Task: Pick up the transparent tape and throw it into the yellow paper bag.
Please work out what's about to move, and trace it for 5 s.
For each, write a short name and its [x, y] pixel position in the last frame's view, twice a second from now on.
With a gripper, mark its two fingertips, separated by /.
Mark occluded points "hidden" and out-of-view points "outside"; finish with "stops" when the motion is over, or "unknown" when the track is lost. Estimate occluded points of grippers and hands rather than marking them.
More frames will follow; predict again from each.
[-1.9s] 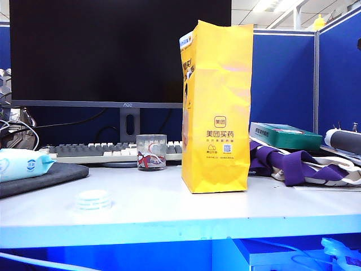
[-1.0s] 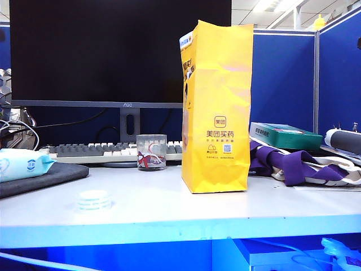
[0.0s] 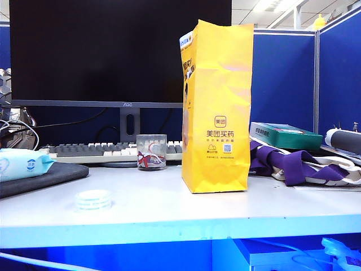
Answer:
robot's left gripper: outside [26, 53]/[55, 35] [54, 128]/[79, 113] [70, 149]/[95, 153] [74, 178]/[101, 182] [80, 196]/[107, 202] [88, 193]/[115, 197] [95, 202]/[120, 207] [88, 204]/[115, 212] [81, 207]/[107, 216] [79, 209]/[94, 215]
robot's right gripper: outside [321, 37]/[321, 38] [266, 65]/[266, 65] [263, 56]/[263, 57] [260, 53]/[261, 54] [244, 44]/[244, 45] [244, 49]/[245, 50] [244, 50]/[244, 50] [243, 47]/[243, 47] stops

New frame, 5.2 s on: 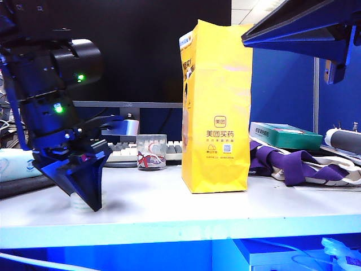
transparent tape roll: [88, 202] [104, 148] [139, 40] [165, 6] [187, 6] [209, 6] hidden hidden hidden hidden hidden
robot's left gripper: [80, 209]/[94, 215] [101, 158]/[114, 159] [133, 43]/[146, 38] outside outside [214, 4]/outside [202, 5]/outside outside outside stops
robot's right gripper: [243, 47]/[243, 47] [243, 46]/[243, 47] [240, 38]/[240, 38] outside outside outside outside outside outside outside outside

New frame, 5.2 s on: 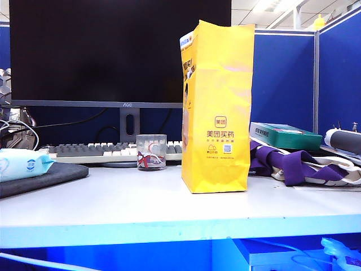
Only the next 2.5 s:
robot's right gripper: outside outside [357, 22]/[357, 22] [353, 89]/[353, 89] [350, 123]/[350, 123] [349, 121]/[349, 121]

